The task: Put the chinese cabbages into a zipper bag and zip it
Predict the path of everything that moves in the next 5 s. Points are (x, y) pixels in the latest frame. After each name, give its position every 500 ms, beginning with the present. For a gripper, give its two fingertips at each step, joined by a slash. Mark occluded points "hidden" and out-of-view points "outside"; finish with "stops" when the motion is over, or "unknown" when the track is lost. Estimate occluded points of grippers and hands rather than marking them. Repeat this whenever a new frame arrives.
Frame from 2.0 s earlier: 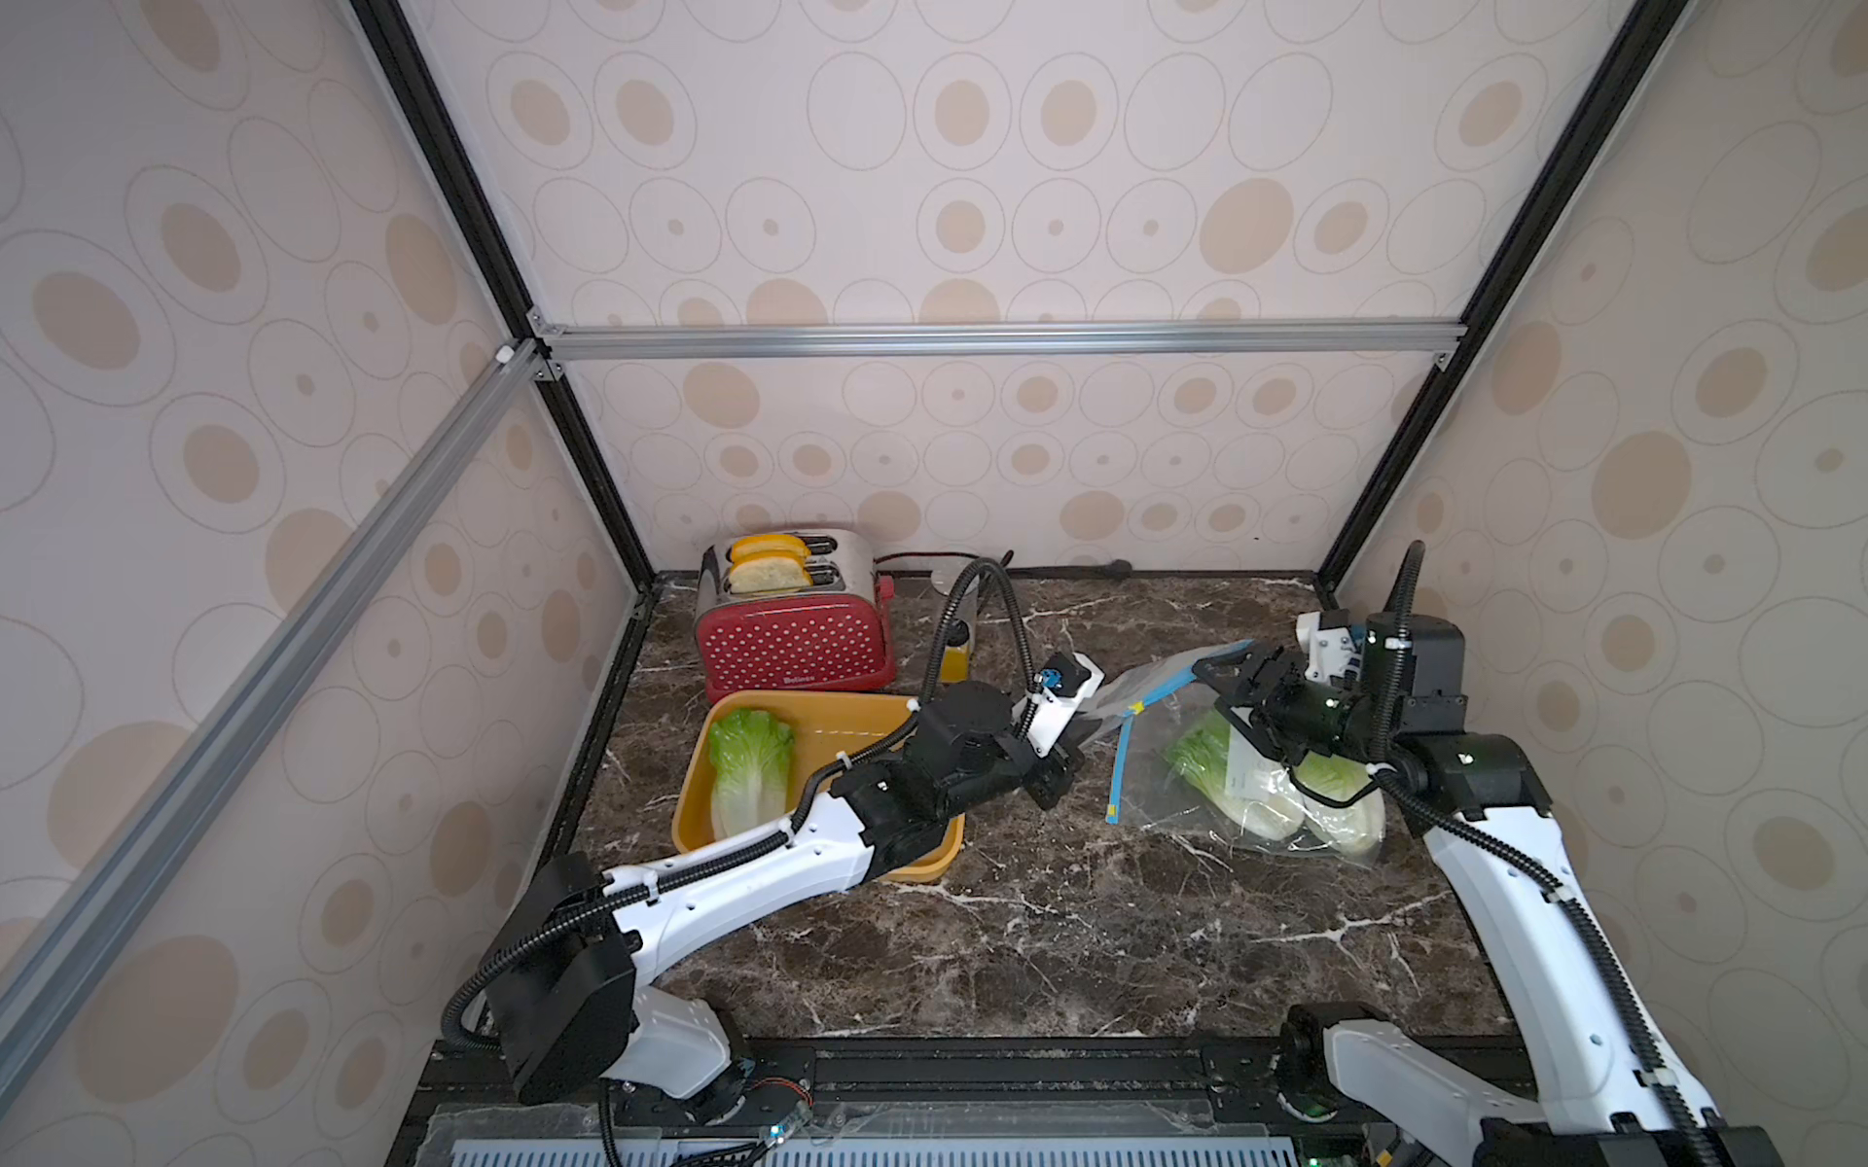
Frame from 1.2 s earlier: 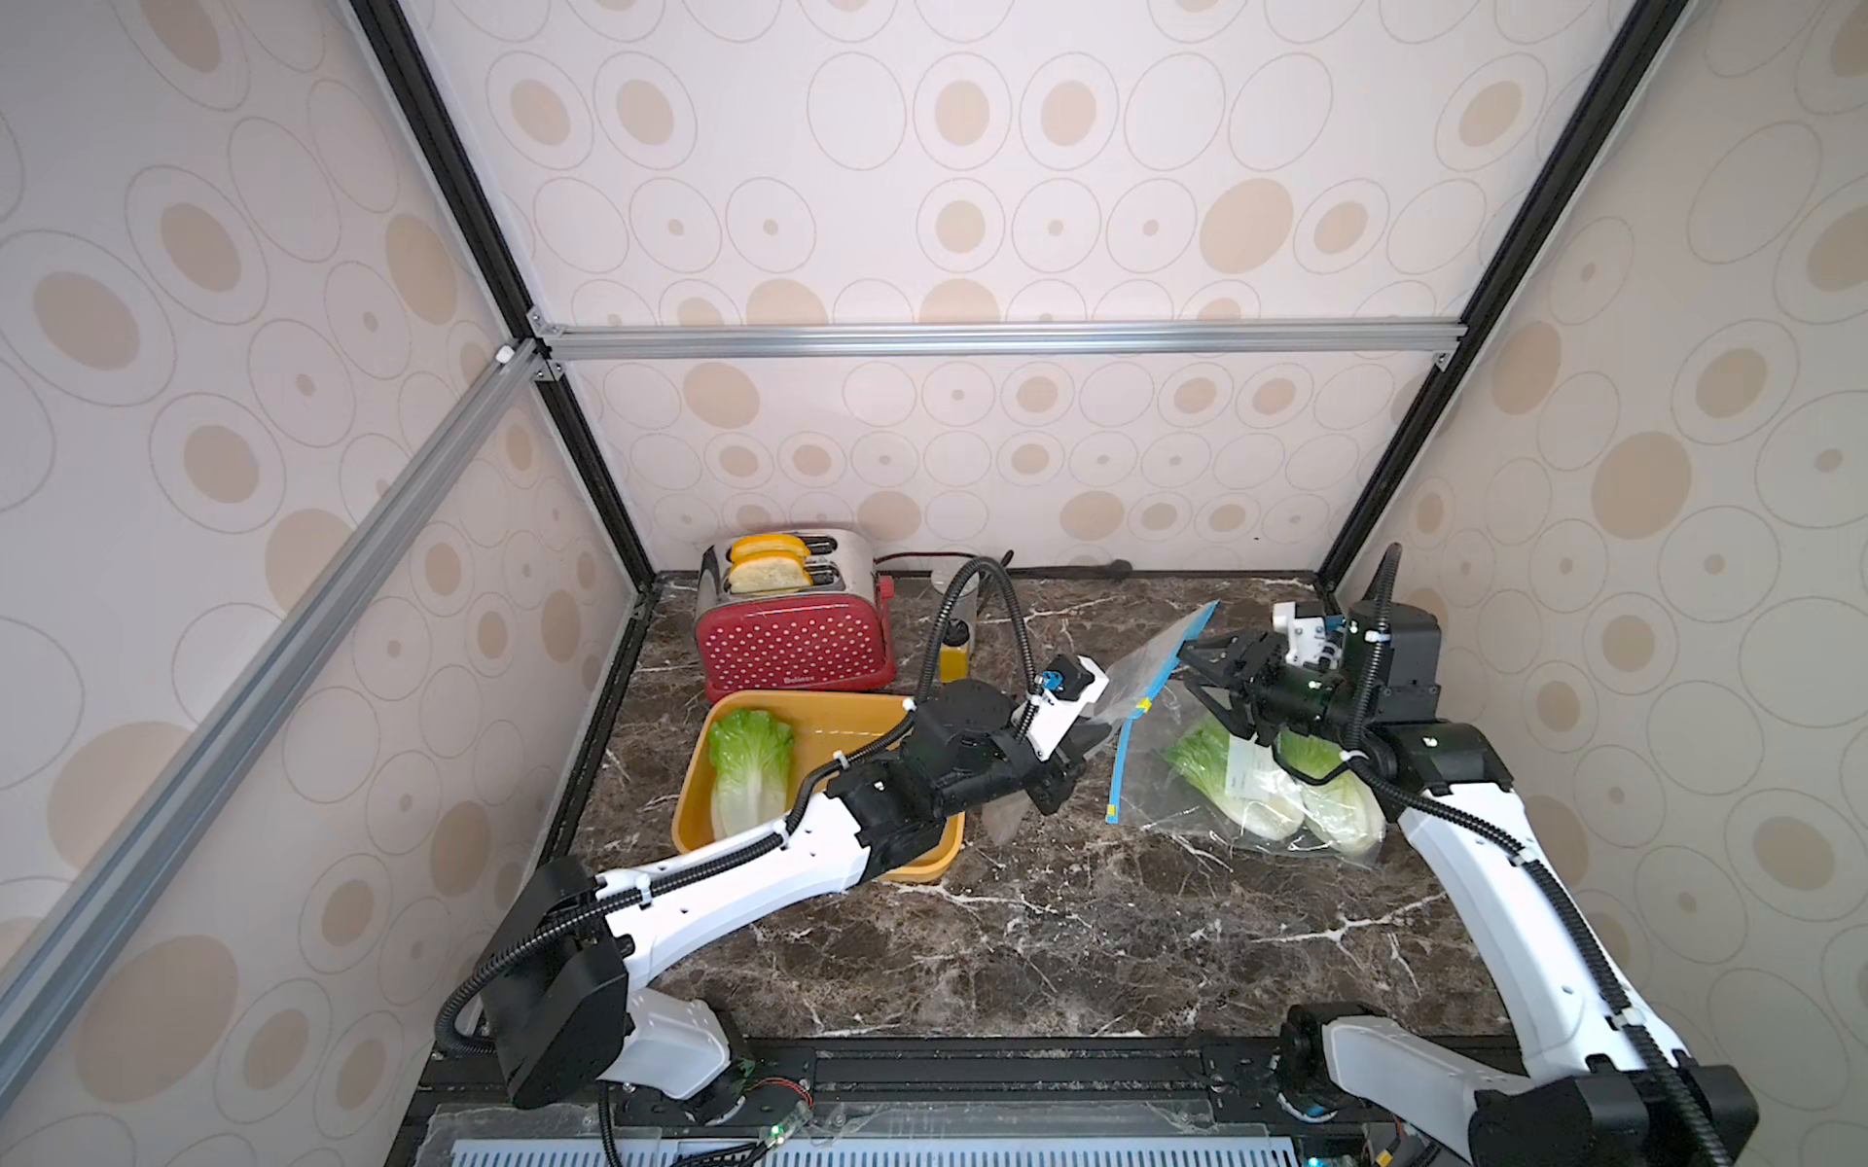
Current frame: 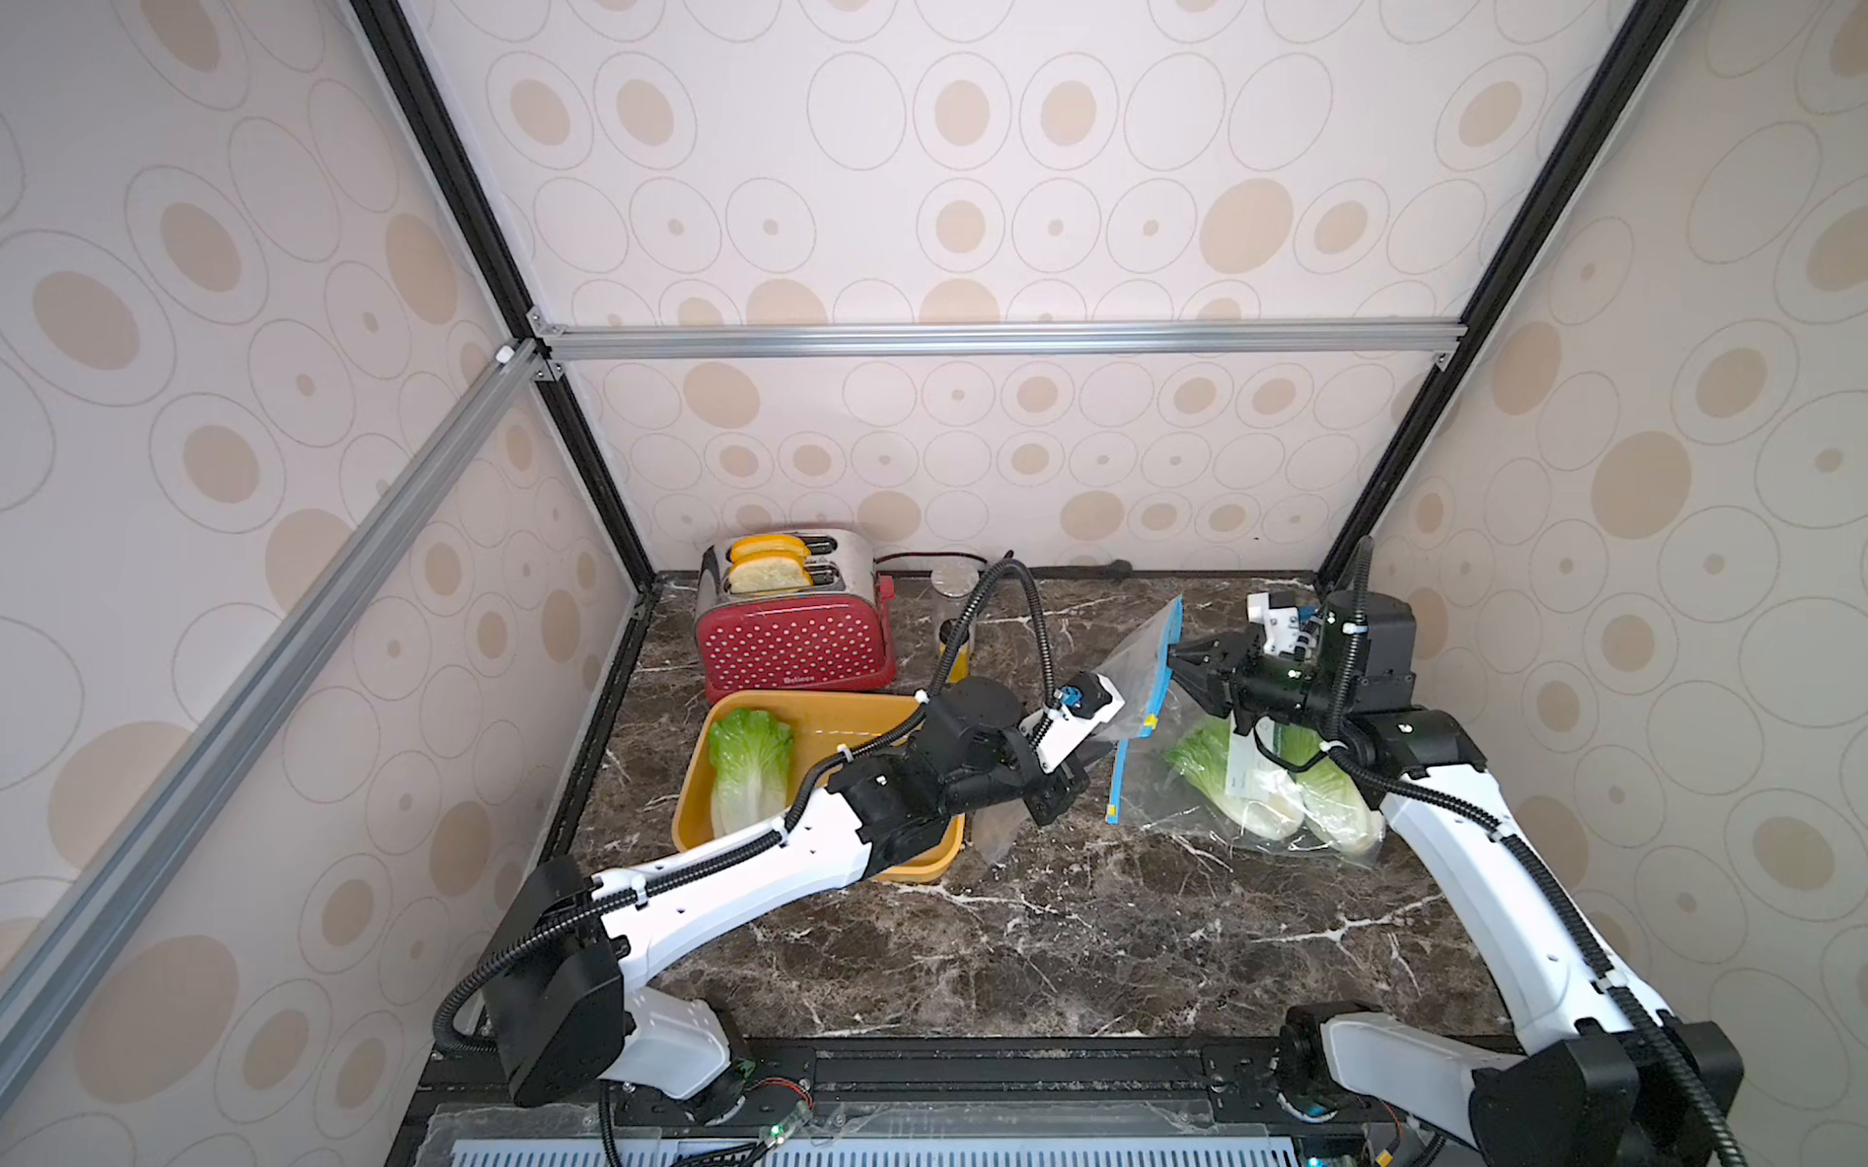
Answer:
clear zipper bag with blue zip: (1086, 718) (1097, 700) (1119, 672) (1071, 712) (1054, 715) (1060, 709) (1068, 648) (1073, 658) (1083, 673) (1079, 683) (1068, 692)
robot's left gripper: (1110, 747)/(1111, 749) (1093, 727)/(1120, 769) (949, 637)/(1016, 663) (989, 646)/(1041, 640) (1012, 647)/(1061, 636) (1031, 642)/(1063, 635) (1006, 634)/(1011, 633) (977, 668)/(985, 668) (928, 641)/(983, 640) (730, 707)/(817, 686) (711, 757)/(791, 745)
robot's right gripper: (1158, 651)/(1161, 662) (1163, 638)/(1164, 640) (1121, 596)/(1123, 597) (1071, 658)/(1073, 658) (1056, 662)/(1058, 662) (1061, 656)/(1063, 656) (1107, 610)/(1109, 610) (1089, 647)/(1091, 647) (1094, 616)/(1096, 615) (1088, 626)/(1090, 626) (1074, 635)/(1076, 635)

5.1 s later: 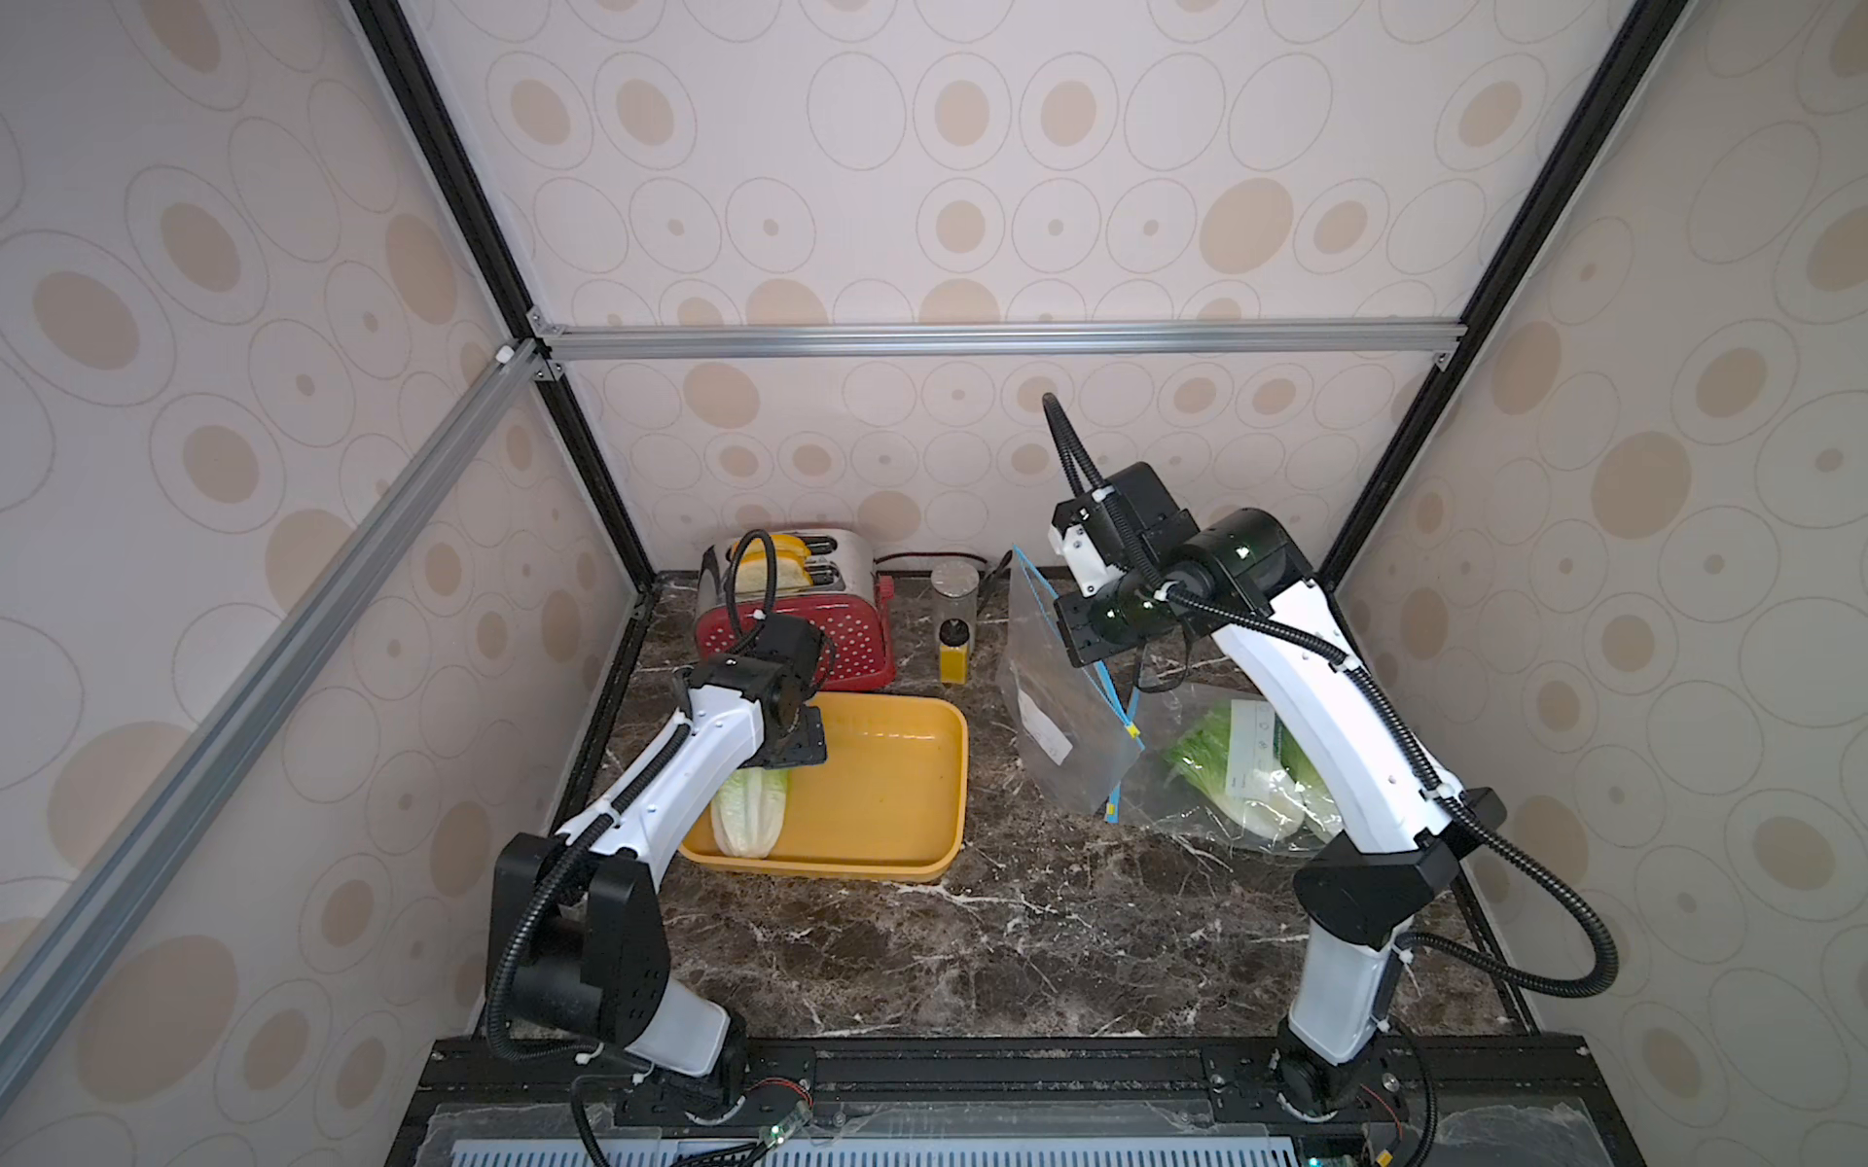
chinese cabbage: (750, 779) (750, 779) (752, 774) (776, 723) (878, 588) (964, 526) (991, 539) (982, 537) (997, 529) (1017, 519) (1032, 519)
robot's left gripper: (715, 759)/(793, 749) (714, 771)/(788, 764) (728, 770)/(781, 764) (741, 720)/(787, 704) (859, 562)/(892, 544) (971, 522)/(998, 506) (973, 548)/(998, 534) (951, 546)/(980, 534) (982, 520)/(1007, 508) (1006, 503)/(1028, 489) (1016, 527)/(1035, 515)

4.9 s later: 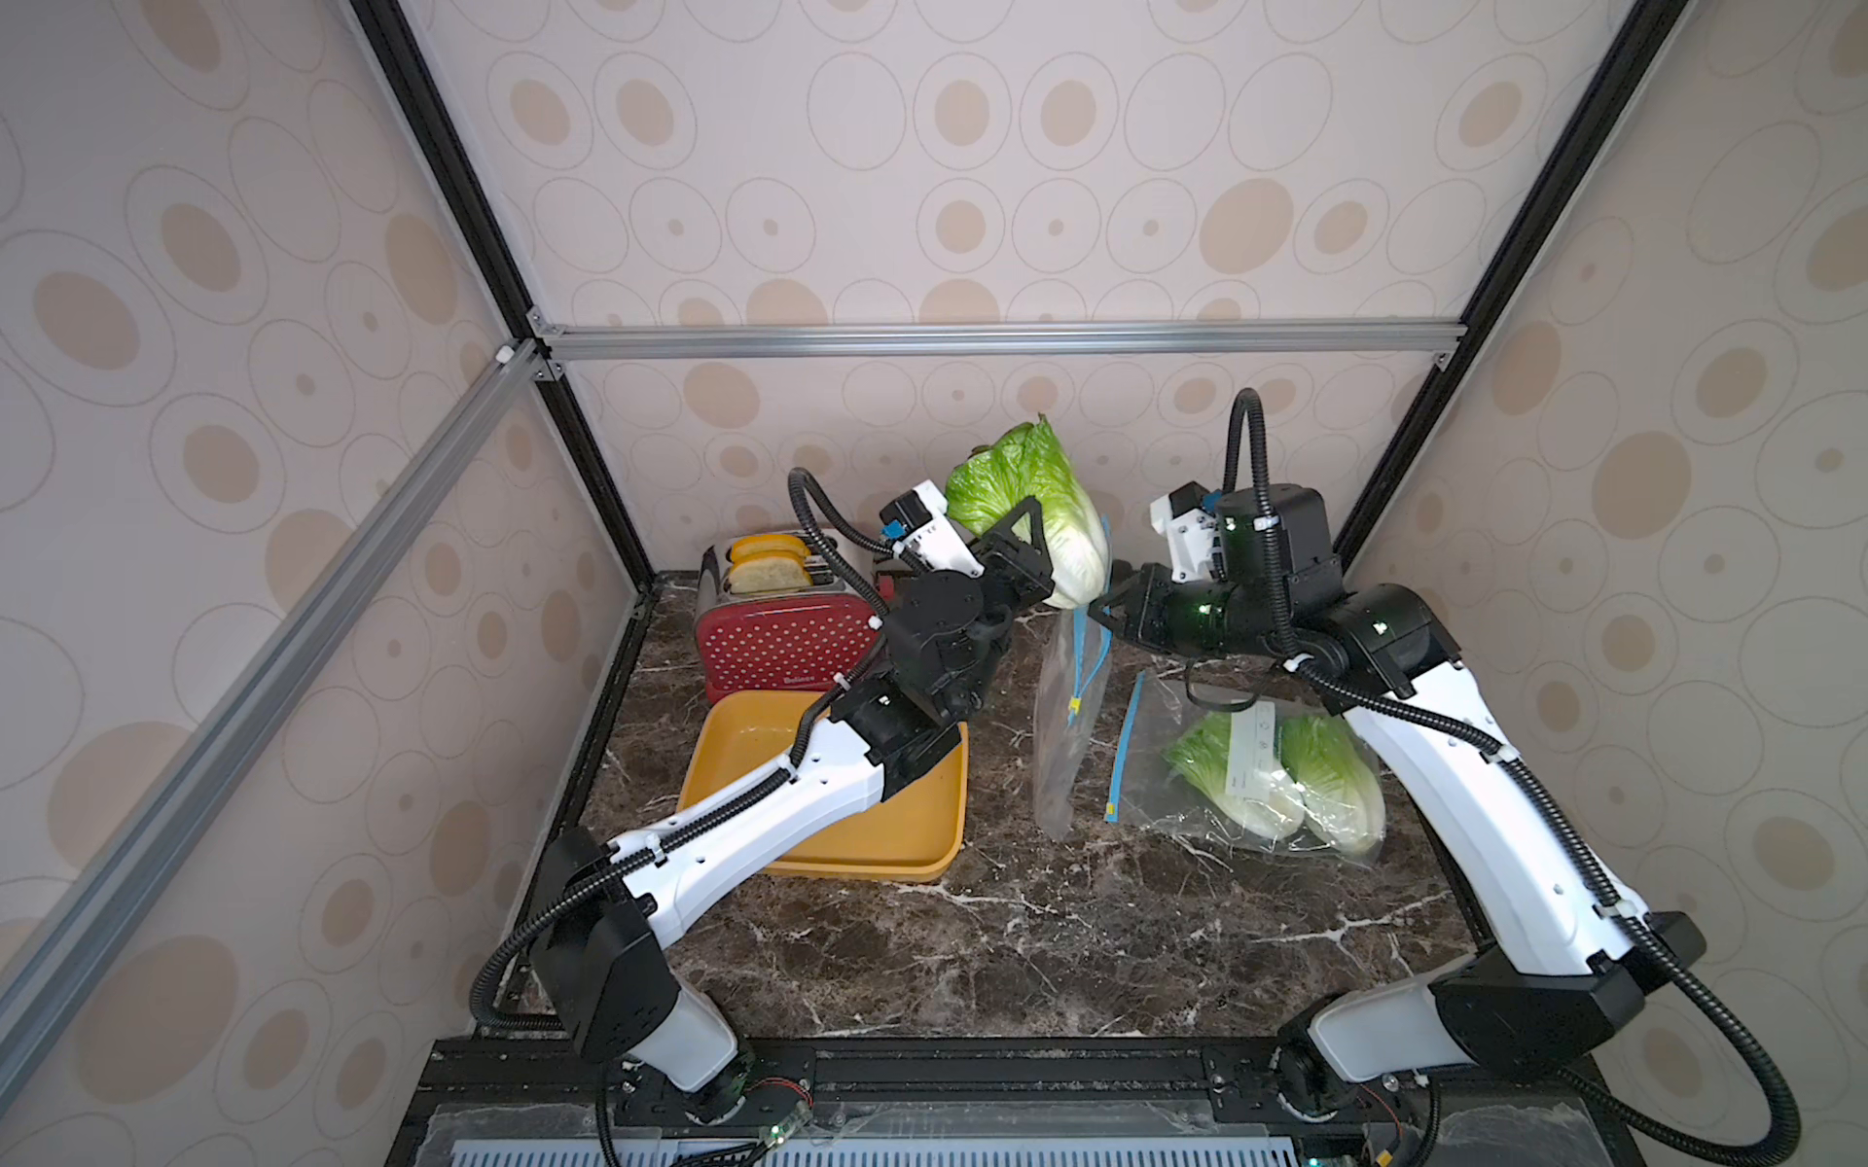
chinese cabbage: (1033, 511) (1028, 540) (1019, 546) (1010, 555) (1006, 580) (988, 594) (978, 557) (1014, 588) (1040, 617) stops
clear zipper bag with blue zip: (1071, 700) (1116, 700) (1113, 692) (1107, 687) (1107, 704) (1096, 711) (1086, 665) (1131, 700) (1160, 724) (1157, 729) (1144, 729)
robot's left gripper: (1018, 517)/(1037, 504) (1015, 552)/(1036, 541) (1012, 546)/(1028, 535) (1010, 553)/(1024, 543) (1009, 569)/(1024, 562) (981, 586)/(993, 578) (973, 561)/(983, 551) (1007, 574)/(1020, 566) (1039, 616)/(1054, 613) (1050, 616)/(1072, 614) (1021, 620)/(1064, 618)
robot's right gripper: (1091, 608)/(1093, 609) (1095, 594)/(1096, 594) (1081, 583)/(1082, 584) (1073, 582)/(1074, 583) (1054, 574)/(1054, 574) (1028, 592)/(1028, 592) (1033, 574)/(1034, 574) (1037, 553)/(1038, 553) (1039, 569)/(1040, 569) stops

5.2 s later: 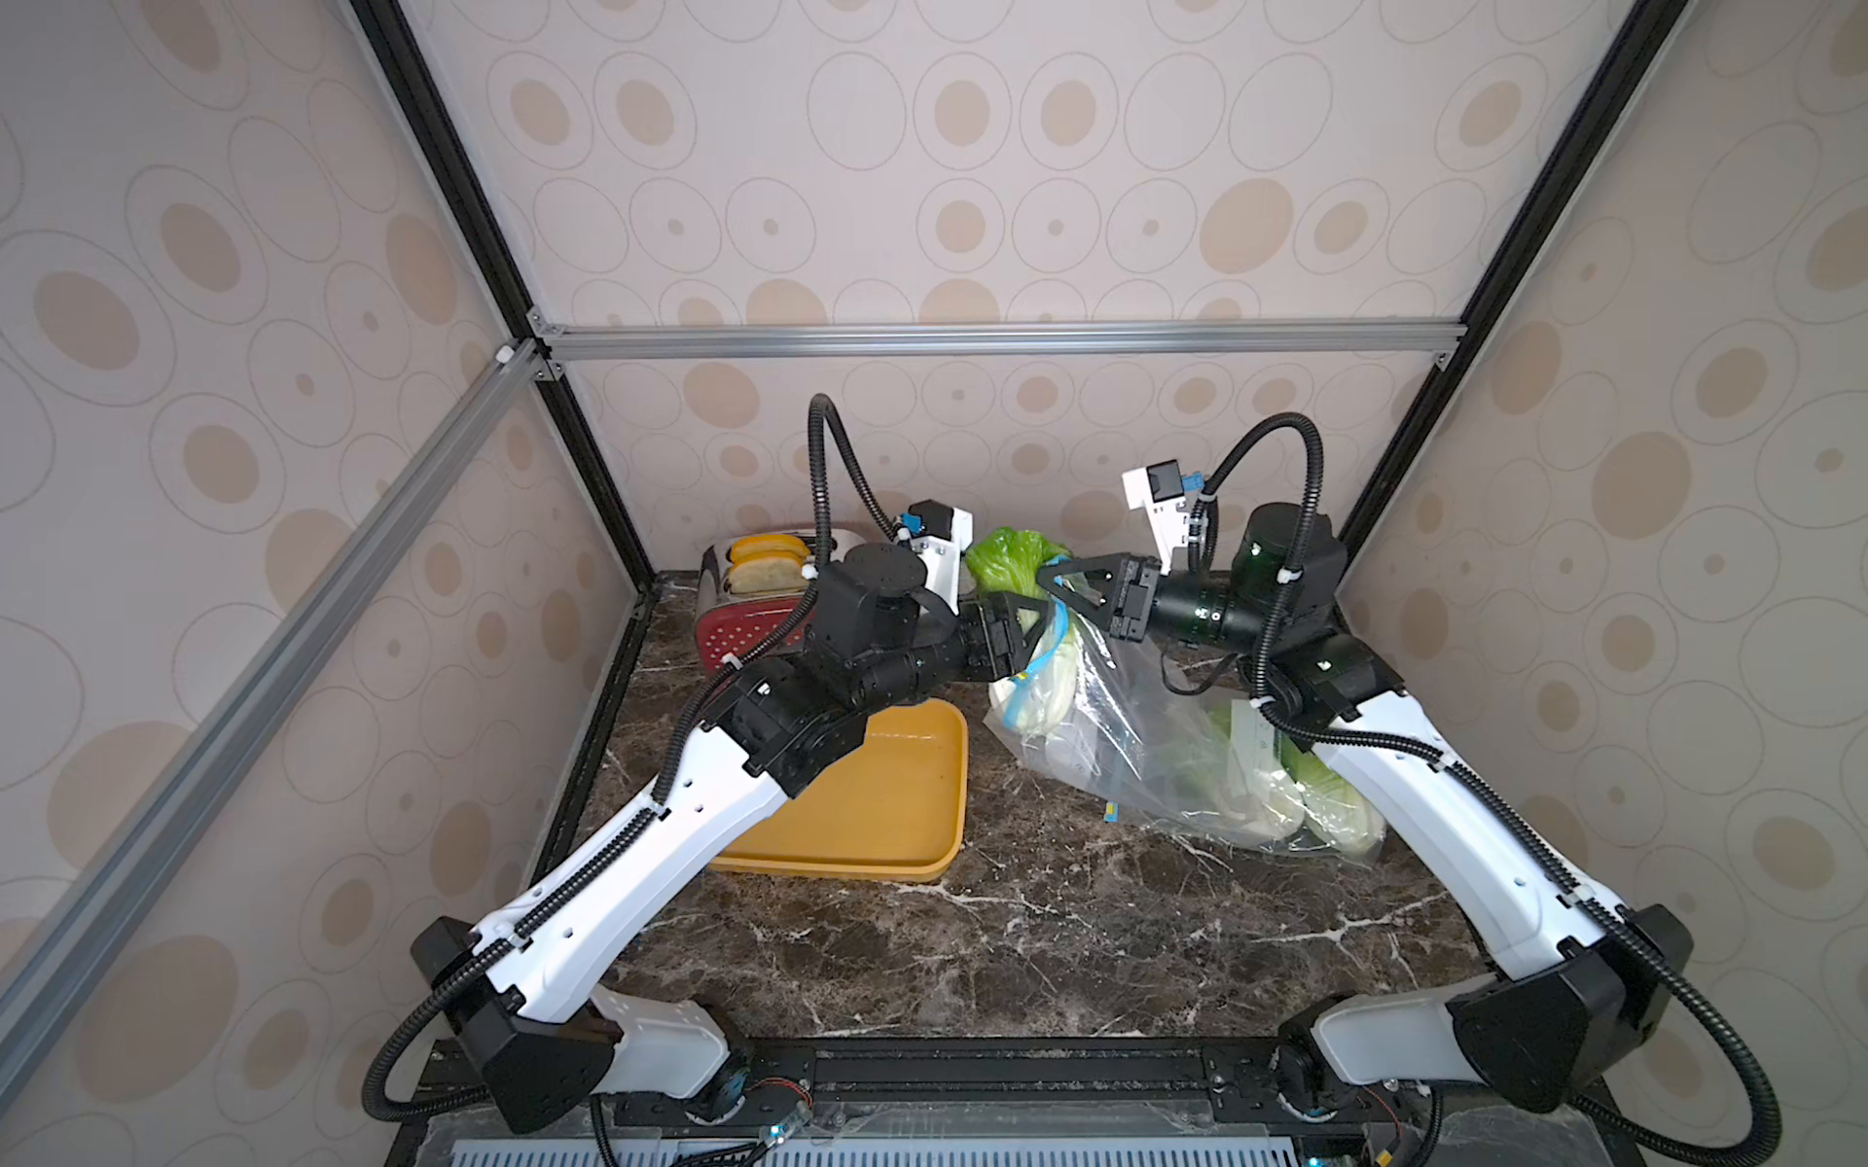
chinese cabbage: (1027, 624) (1020, 624) (1004, 650) (1016, 683) (1058, 673) (1057, 671) (1059, 671) (1056, 661) (1036, 619) (1026, 581) (1045, 614)
clear zipper bag with blue zip: (1138, 729) (1116, 678) (1103, 644) (1089, 653) (1096, 651) (1150, 614) (1164, 613) (1157, 613) (1144, 613) (1105, 617) (1068, 626)
robot's left gripper: (1008, 616)/(1054, 613) (991, 603)/(1042, 603) (960, 592)/(1005, 591) (898, 618)/(950, 615) (907, 682)/(964, 684) (979, 643)/(1046, 640) (1016, 676)/(1070, 672) (1035, 670)/(1054, 669) (1023, 612)/(1037, 612) (1010, 596)/(1021, 597) (1012, 631)/(1022, 631)
robot's right gripper: (1039, 575)/(1039, 575) (1038, 576)/(1038, 576) (1034, 565)/(1035, 565) (1033, 581)/(1034, 581) (1107, 582)/(1108, 583) (1196, 544)/(1198, 544) (1186, 566)/(1188, 566) (1181, 571)/(1182, 571) (1173, 574)/(1175, 574) (1111, 569)/(1113, 569) (1079, 585)/(1080, 585)

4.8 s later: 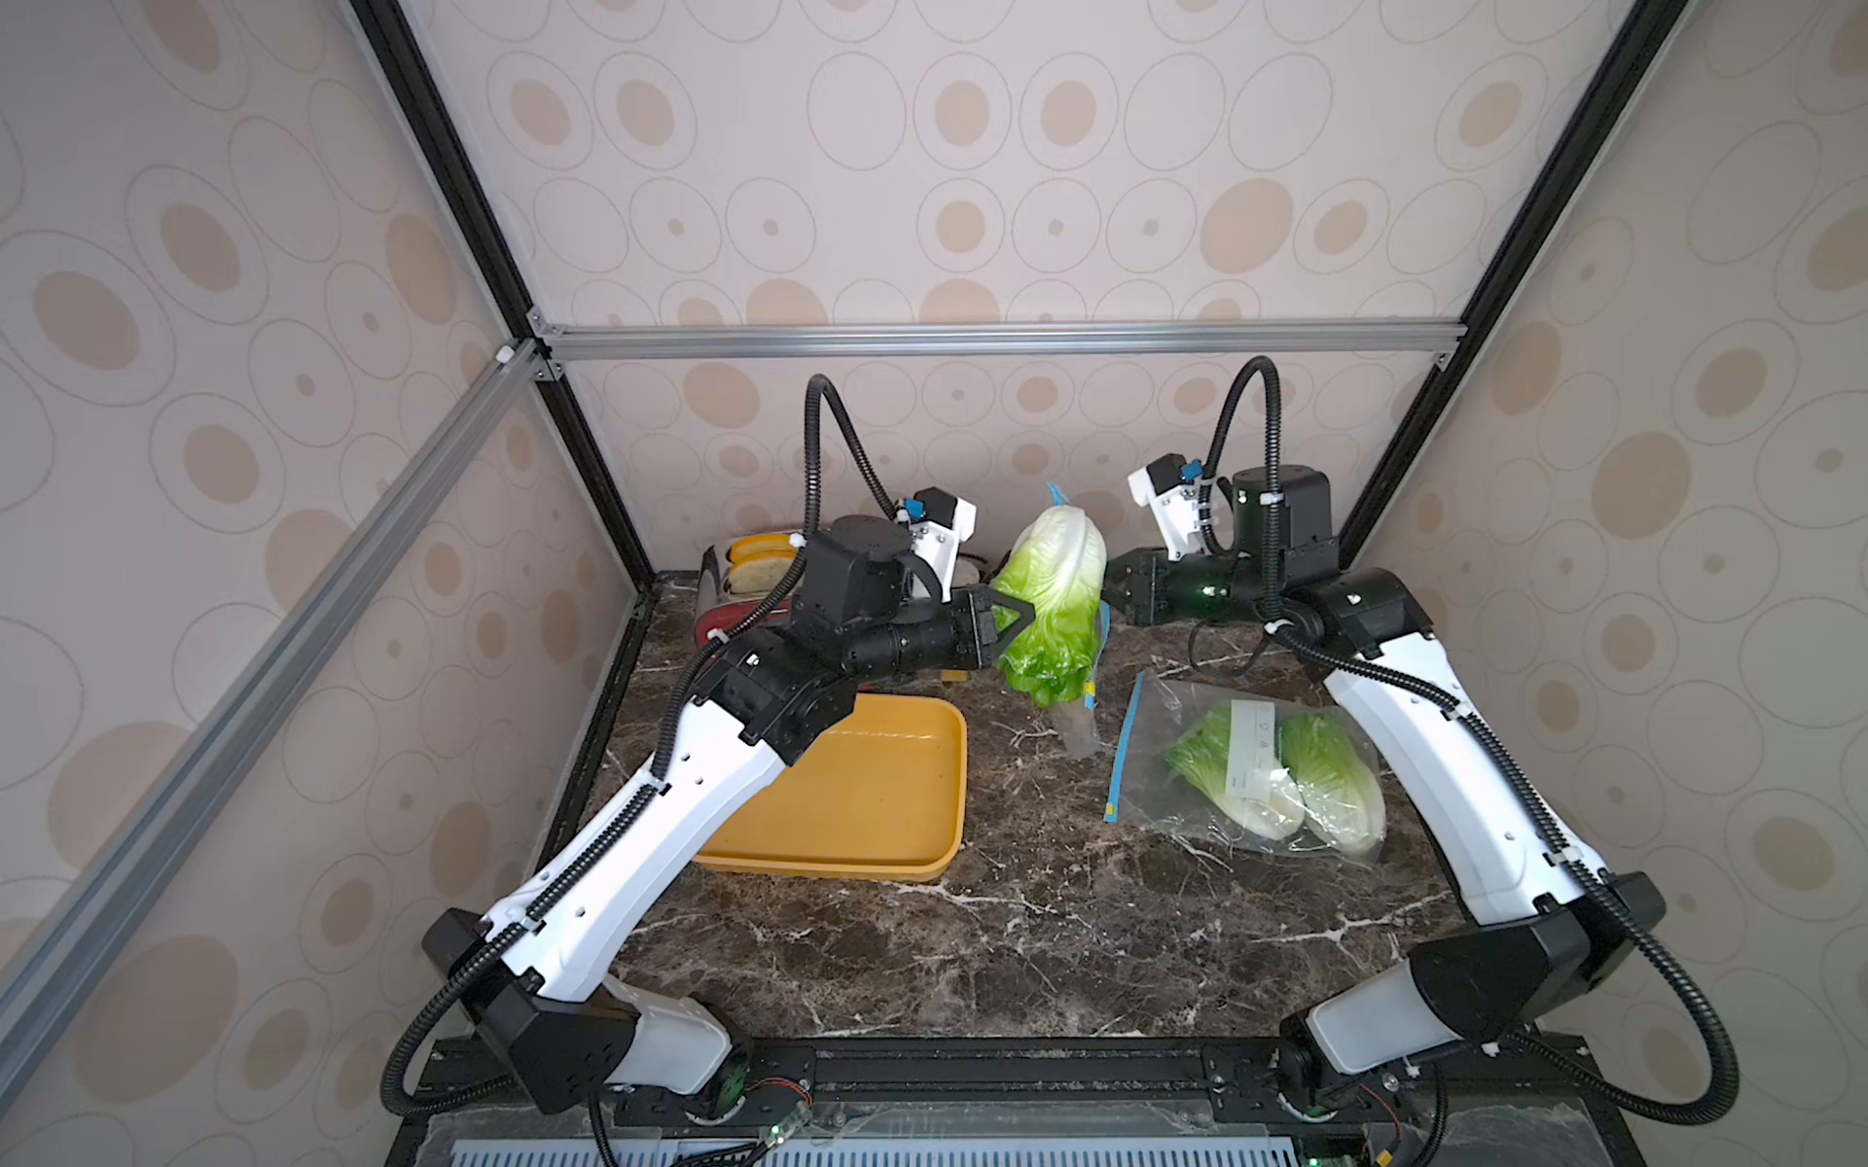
chinese cabbage: (1051, 604) (1036, 630) (1032, 641) (1027, 664) (1025, 686) (1027, 702) (1033, 698) (1046, 661) (1048, 642) (1025, 691) (1008, 771)
clear zipper bag with blue zip: (1068, 624) (1068, 627) (1085, 638) (1123, 668) (1143, 692) (1142, 703) (1137, 699) (1121, 655) (1103, 635) (1071, 715) (1006, 735)
robot's left gripper: (1023, 616)/(1034, 616) (1010, 639)/(1020, 639) (1007, 647)/(1017, 647) (990, 663)/(1000, 664) (995, 669)/(1005, 669) (998, 693)/(1008, 697) (1019, 685)/(1028, 688) (1026, 638)/(1035, 640) (1013, 634)/(1026, 631) (992, 619)/(1030, 603) (905, 600)/(961, 594)
robot's right gripper: (1081, 579)/(1083, 579) (1075, 589)/(1076, 588) (1081, 598)/(1082, 597) (1065, 617)/(1066, 616) (1025, 648)/(1025, 647) (1065, 643)/(1066, 641) (1040, 671)/(1040, 670) (1037, 704)/(1037, 703) (1033, 688)/(1033, 687) (1022, 643)/(1023, 643) (1021, 618)/(1021, 618)

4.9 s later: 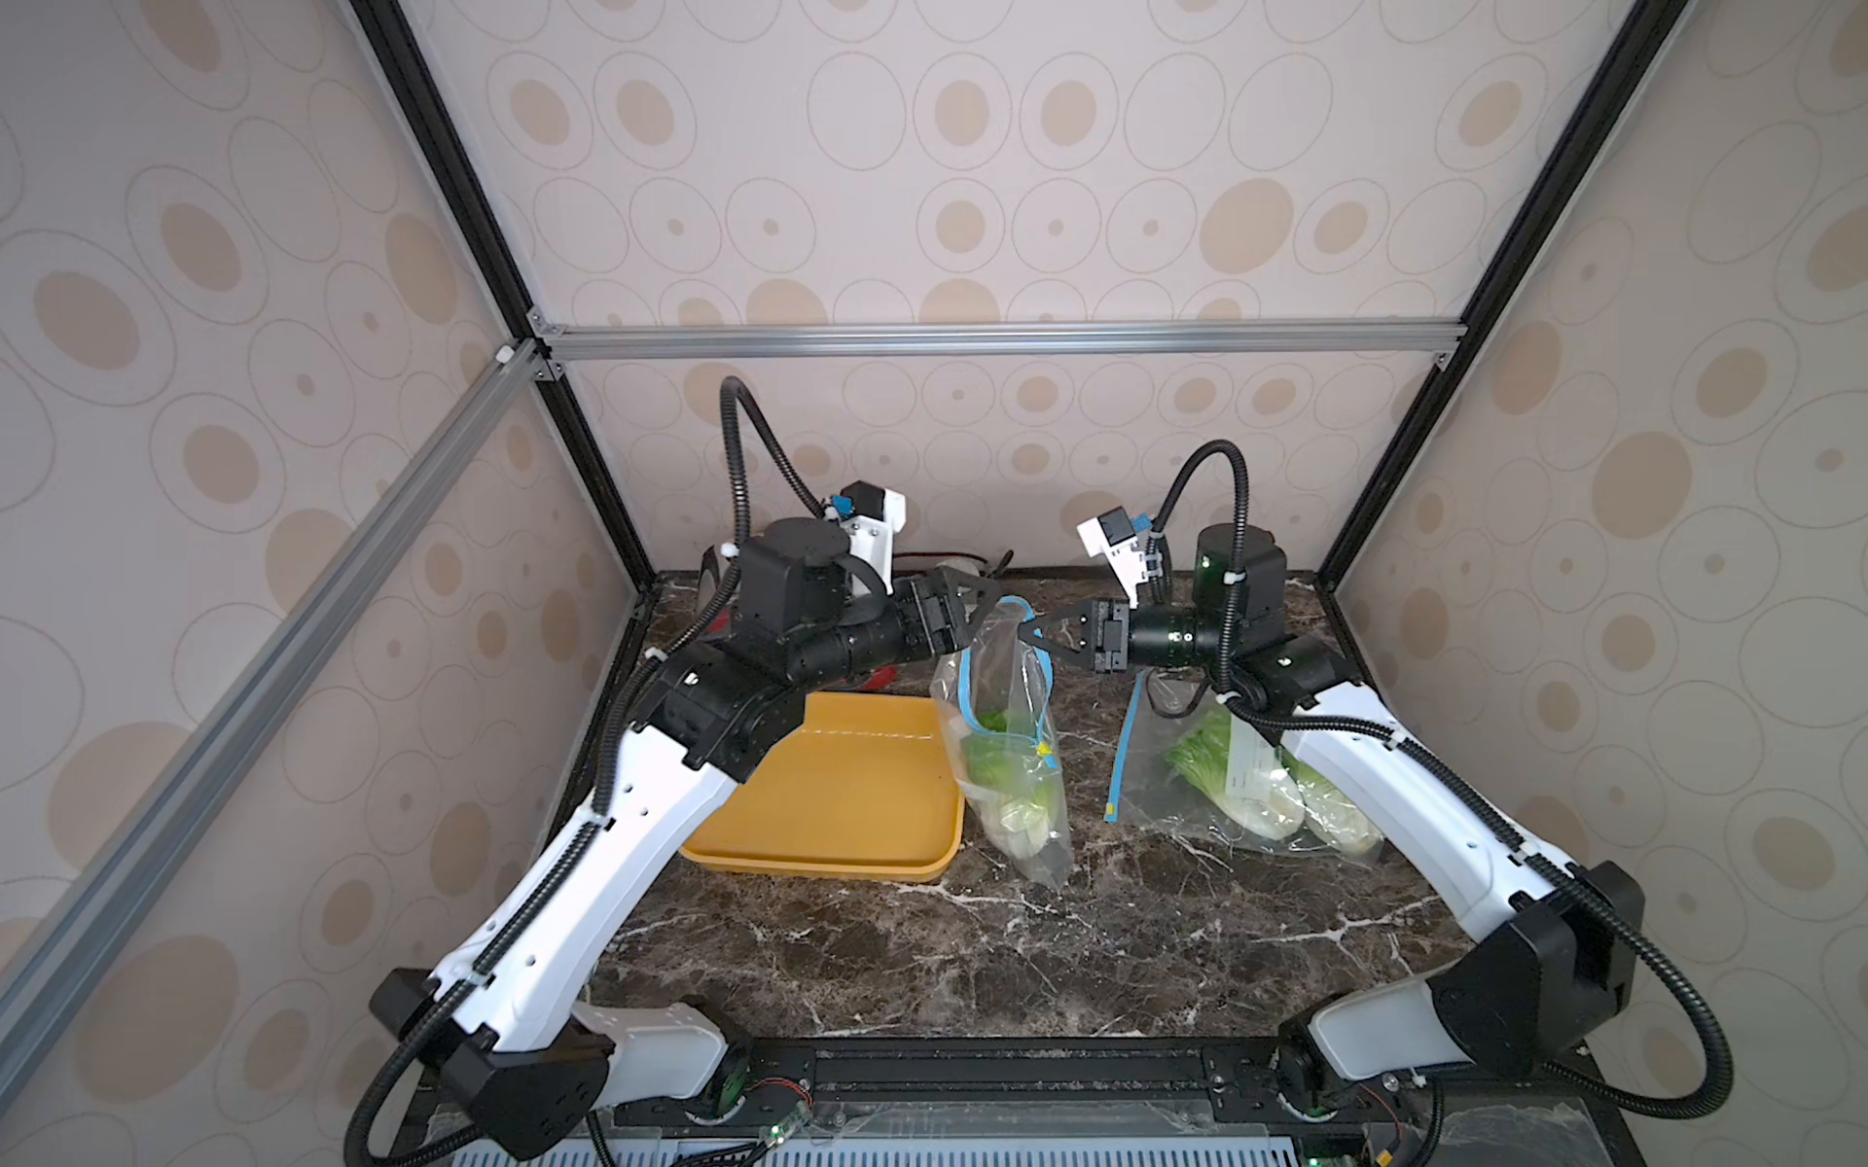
chinese cabbage: (1010, 779) (1003, 749) (1012, 737) (1018, 731) (1040, 739) (1068, 753) (1074, 706) (1083, 712) (1094, 704) (1100, 703) (1076, 754)
clear zipper bag with blue zip: (1007, 741) (1002, 718) (1010, 716) (1019, 707) (1045, 704) (1077, 706) (1074, 665) (1083, 668) (1097, 665) (1103, 662) (1083, 709)
robot's left gripper: (945, 602)/(994, 590) (919, 630)/(971, 634) (971, 629)/(997, 634) (997, 633)/(1001, 634) (1032, 568)/(1038, 568) (966, 606)/(1013, 623) (983, 672)/(1025, 696) (1029, 686)/(1061, 710) (1049, 683)/(1073, 701) (1069, 681)/(1070, 682) (1053, 663)/(1055, 665)
robot's right gripper: (1020, 631)/(1020, 631) (1023, 613)/(1024, 612) (1020, 626)/(1020, 626) (1027, 628)/(1028, 628) (1072, 628)/(1073, 628) (1102, 612)/(1103, 613) (1094, 593)/(1096, 594) (1106, 591)/(1108, 593) (1127, 581)/(1128, 582) (1134, 579)/(1135, 581) (1156, 609)/(1173, 619)

